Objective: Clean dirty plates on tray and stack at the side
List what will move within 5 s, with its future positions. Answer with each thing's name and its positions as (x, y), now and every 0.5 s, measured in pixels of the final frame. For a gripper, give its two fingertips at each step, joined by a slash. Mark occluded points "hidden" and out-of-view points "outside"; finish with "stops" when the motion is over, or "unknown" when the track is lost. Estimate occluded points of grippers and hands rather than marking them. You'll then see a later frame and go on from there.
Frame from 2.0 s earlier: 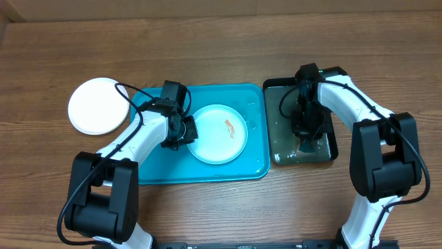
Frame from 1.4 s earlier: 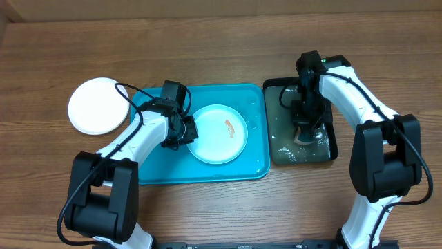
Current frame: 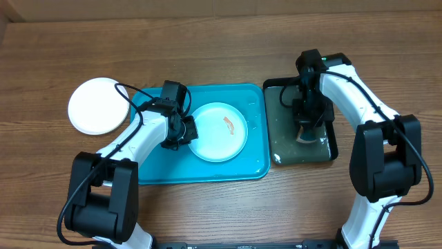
green sponge: (307, 134) (311, 136) (280, 131) (248, 126) (231, 124) (239, 128) (240, 131) (239, 132) (229, 137) (219, 142) (229, 122)
robot's right gripper: (307, 132)/(307, 132) (312, 132)/(312, 132) (288, 101)/(289, 101) (229, 111)/(229, 111) (230, 121)/(230, 121) (240, 124)/(240, 124) (241, 124)/(241, 124) (239, 125)/(239, 125) (228, 128)/(229, 127) (216, 142)/(216, 142) (229, 120)/(229, 120)

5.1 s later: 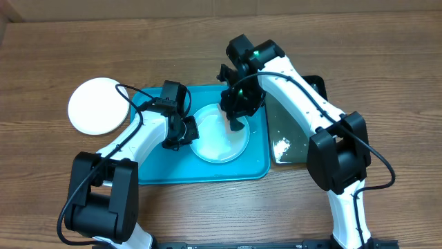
light blue plate: (220, 133) (220, 133) (220, 133) (220, 133) (220, 133) (220, 133) (220, 133) (218, 136) (215, 118) (228, 93) (261, 91)
green sponge: (232, 120) (235, 134) (243, 119) (276, 121) (304, 130) stops
robot's left gripper: (188, 139)/(188, 139) (188, 139)/(188, 139) (188, 139)/(188, 139) (188, 139)/(188, 139) (188, 139)/(188, 139) (186, 140)/(189, 139) (185, 141)/(190, 139) (188, 144)/(188, 144) (183, 119)/(184, 119) (192, 96)/(192, 96) (237, 90)/(237, 90)
robot's right gripper: (231, 121)/(231, 121) (233, 137)/(233, 137) (219, 123)/(219, 123) (294, 118)/(294, 118) (295, 129)/(315, 129) (308, 111)/(338, 114) (356, 102)/(388, 115) (366, 89)/(397, 103) stops

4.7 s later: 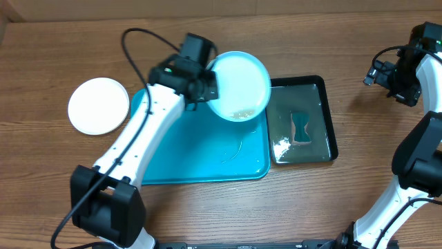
light blue plate: (238, 86) (277, 94) (292, 95) (301, 94) (309, 94) (308, 94) (308, 95) (300, 100) (265, 99) (210, 100) (151, 101)
robot's left gripper: (208, 90)/(208, 90) (247, 93)/(247, 93) (254, 92)/(254, 92) (272, 87)/(272, 88) (288, 85)/(288, 85) (287, 85)/(287, 85) (287, 85)/(287, 85) (276, 95)/(276, 95) (234, 101)/(234, 101) (155, 104)/(155, 104) (80, 129)/(80, 129)

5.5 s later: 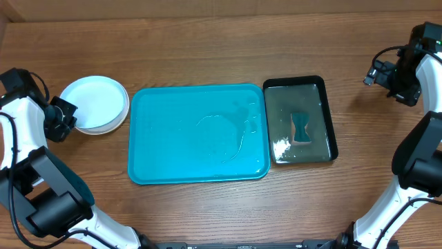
robot's left gripper: (69, 124)/(70, 124) (72, 125)/(77, 116) (103, 117)/(116, 103) (167, 120)/(190, 109) (192, 124)/(220, 119) (192, 124)/(220, 119) (192, 124)/(220, 119) (192, 124)/(220, 119) (192, 124)/(220, 119) (188, 123)/(216, 120) (186, 123)/(215, 120)
robot's right gripper: (366, 88)/(397, 102) (366, 88)/(397, 102) (366, 88)/(397, 102) (367, 85)/(398, 99) (354, 81)/(382, 97) (360, 111)/(361, 112) (357, 133)/(357, 133) (341, 143)/(341, 143) (336, 146)/(336, 146) (336, 145)/(337, 145) (338, 95)/(354, 105)

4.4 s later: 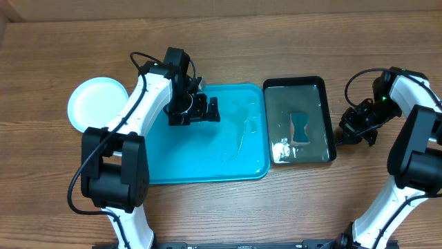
robot's right gripper: (335, 146)/(335, 146) (346, 99)/(361, 111) (283, 102)/(310, 103) (274, 106)/(301, 104) (274, 104)/(301, 102) (283, 75)/(315, 65) (323, 104)/(371, 76) (322, 144)/(369, 118) (309, 144)/(353, 122) (309, 141)/(350, 125) (308, 145)/(345, 134)

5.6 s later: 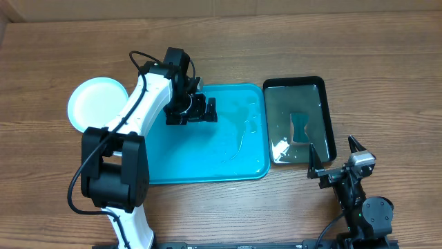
robot's left gripper: (186, 123)/(215, 120) (186, 123)/(215, 120) (186, 123)/(214, 120) (201, 115)/(232, 118) (163, 92)/(202, 97) (125, 128)/(170, 133) (126, 160)/(167, 163) (115, 135)/(162, 146) (124, 135)/(164, 141) (127, 146)/(163, 146) (122, 148)/(157, 145)

